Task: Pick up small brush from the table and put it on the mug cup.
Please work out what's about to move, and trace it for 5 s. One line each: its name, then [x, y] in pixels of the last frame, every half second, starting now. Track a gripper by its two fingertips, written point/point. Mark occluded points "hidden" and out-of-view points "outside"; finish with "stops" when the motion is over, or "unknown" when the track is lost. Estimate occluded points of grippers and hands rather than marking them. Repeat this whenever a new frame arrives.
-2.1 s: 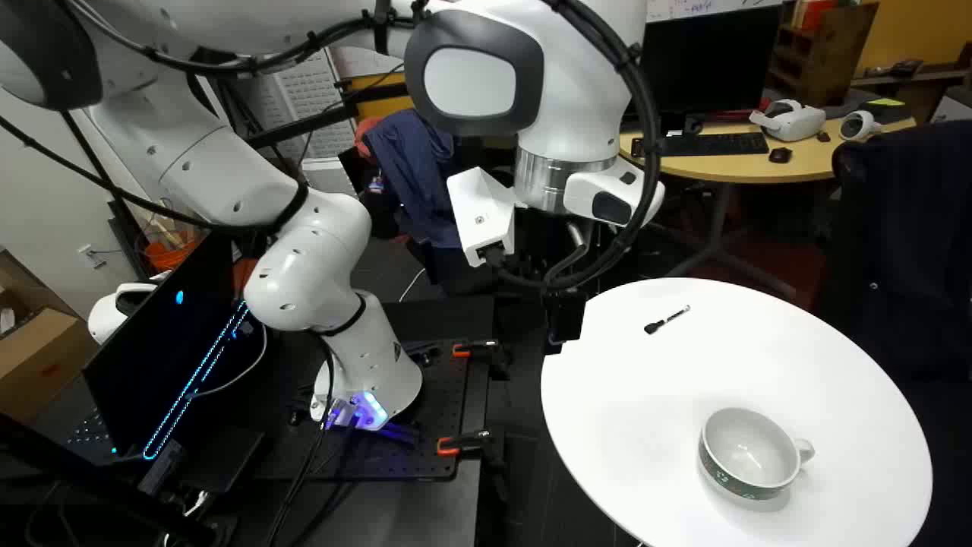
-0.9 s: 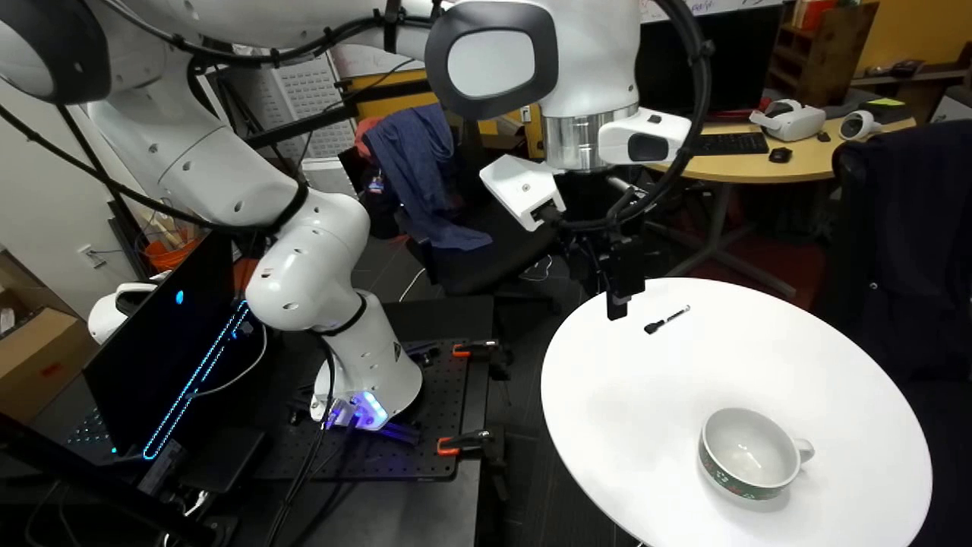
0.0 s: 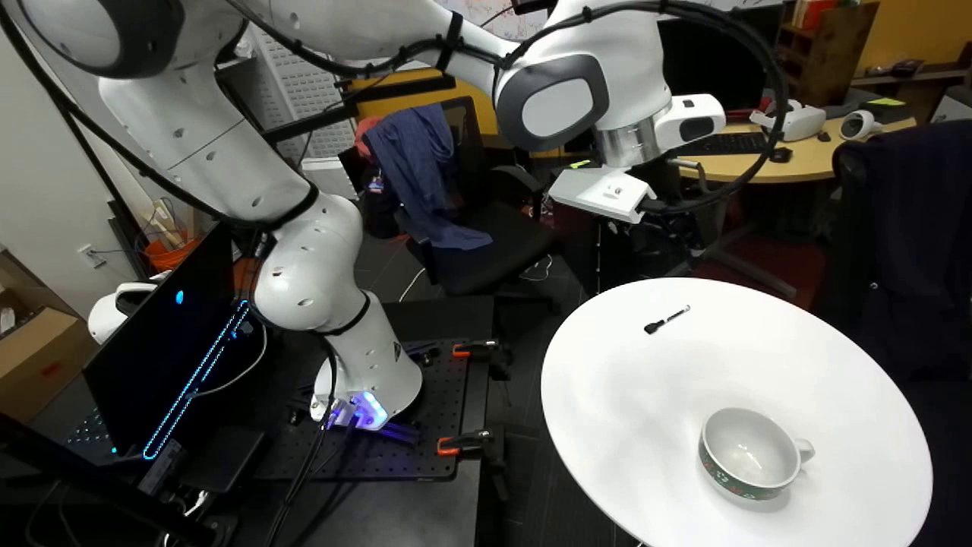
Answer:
gripper: [696, 264]/[644, 248] [692, 265]/[641, 250] [700, 265]/[651, 253] [710, 282]/[666, 269] [713, 294]/[672, 277] [713, 296]/[672, 279] [712, 302]/[673, 283] [699, 313]/[662, 292] [690, 321]/[655, 299] [684, 325]/[654, 304] [679, 322]/[661, 310]

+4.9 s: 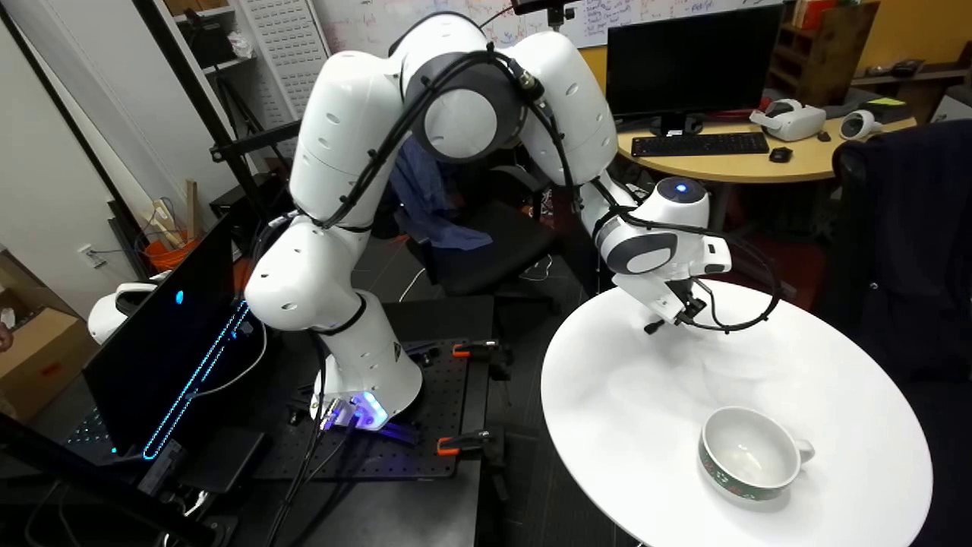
small black brush: [667, 319] [667, 319] [669, 319] [674, 318] [693, 310] [708, 314] [730, 335] [760, 358] [798, 373] [847, 351] [846, 365]
gripper: [679, 322]/[661, 310] [680, 322]/[662, 310] [675, 318]/[670, 315] [680, 317]/[676, 315] [702, 308]/[697, 306] [717, 310]/[712, 307] [740, 332]/[734, 328] [768, 356]/[762, 351] [810, 375]/[803, 370] [871, 343]/[864, 339] [865, 362]/[859, 358]

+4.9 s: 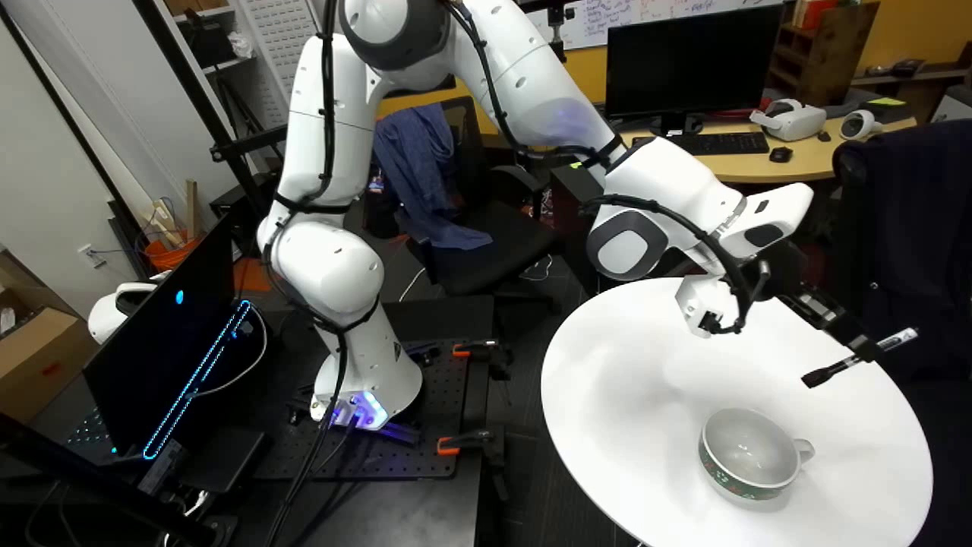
small black brush: [860, 357] [788, 404] [764, 428] [760, 443] [756, 457] stops
gripper: [877, 355]/[871, 351] [782, 415]/[780, 412] [786, 414]/[784, 411] [788, 416]/[787, 413] [788, 424]/[780, 412] [786, 412]/[773, 394] [790, 401]/[780, 386] [813, 342]/[793, 332] [831, 278]/[794, 269] [822, 259]/[773, 246] [756, 259]/[711, 245]

